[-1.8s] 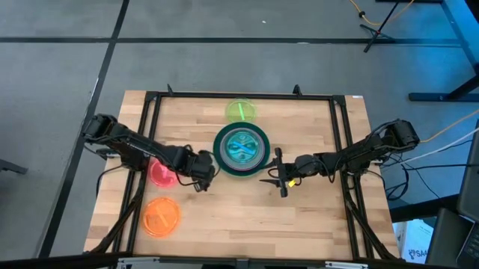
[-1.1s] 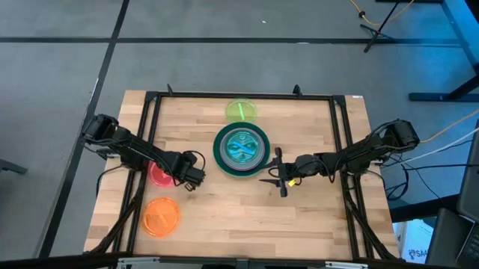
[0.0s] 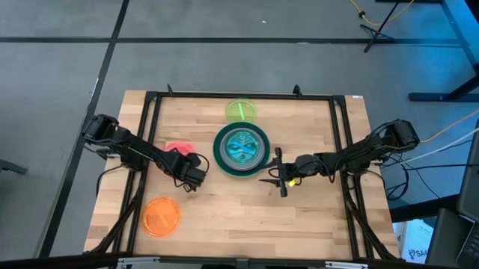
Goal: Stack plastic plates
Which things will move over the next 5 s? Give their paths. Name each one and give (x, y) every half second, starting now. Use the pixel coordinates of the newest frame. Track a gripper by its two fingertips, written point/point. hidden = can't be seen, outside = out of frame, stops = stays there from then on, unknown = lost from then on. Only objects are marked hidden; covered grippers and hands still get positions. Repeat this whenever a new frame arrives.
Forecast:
pink translucent plate: (178, 158) (202, 153) (226, 147) (241, 145) stops
robot's left gripper: (186, 170)/(186, 170) (205, 159)/(205, 160) (233, 160)/(233, 160) (237, 158)/(238, 158) (237, 156)/(238, 158) (233, 160)/(234, 165) (217, 174)/(217, 179) (207, 186)/(207, 190) (178, 191)/(178, 196) (166, 196)/(166, 201) (165, 196)/(165, 200)

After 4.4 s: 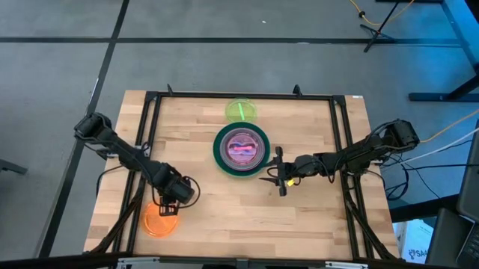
orange translucent plate: (161, 217) (161, 218) (161, 218) (163, 219) (175, 220) (207, 207) (235, 168) (242, 150) stops
robot's left gripper: (170, 196)/(170, 200) (165, 196)/(165, 200) (167, 199)/(167, 203) (168, 199)/(168, 202) (173, 202)/(173, 202) (198, 193)/(198, 193) (226, 158)/(226, 158) (229, 135)/(230, 136) (229, 137)/(229, 138) (227, 134)/(229, 138) (225, 123)/(228, 127)
robot's right gripper: (259, 177)/(258, 167) (259, 177)/(258, 167) (259, 177)/(258, 167) (259, 177)/(258, 167) (259, 177)/(258, 167) (263, 170)/(264, 160) stops

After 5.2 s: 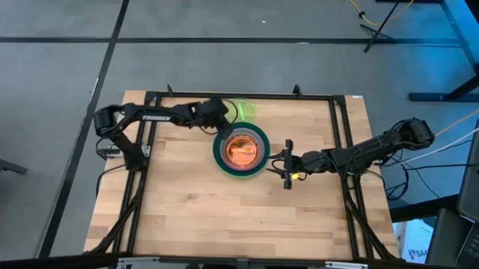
lime green translucent plate: (241, 111) (241, 111) (243, 111) (245, 113) (245, 114) (242, 106) (242, 115) (239, 145) (241, 156) stops
robot's left gripper: (225, 119)/(228, 123) (223, 108)/(227, 110) (228, 105)/(231, 107) (229, 109)/(232, 111) (232, 109)/(233, 109) (232, 95)/(232, 95) (232, 101)/(232, 101) (233, 129)/(233, 129) (235, 137)/(236, 139) (233, 139)/(234, 142) (218, 143)/(219, 145)
robot's right gripper: (266, 168)/(267, 158) (265, 165)/(266, 155) (267, 159)/(268, 149) (267, 159)/(268, 149) (267, 159)/(268, 149) (267, 159)/(269, 150) (267, 159)/(269, 150) (267, 162)/(268, 153) (267, 162)/(268, 153) (270, 160)/(271, 150) (287, 154)/(288, 144)

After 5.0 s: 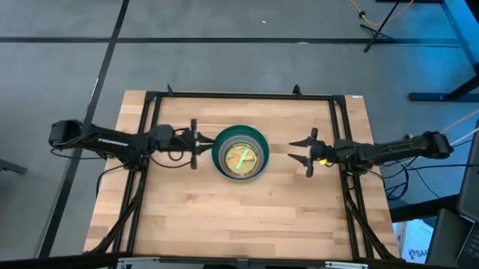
robot's left gripper: (218, 143)/(219, 145) (203, 141)/(203, 143) (196, 139)/(196, 141) (193, 141)/(193, 143) (190, 141)/(190, 143) (190, 145)/(190, 147) stops
robot's right gripper: (287, 154)/(288, 144) (294, 146)/(295, 142) (296, 142)/(297, 141) (301, 141)/(301, 141) stops

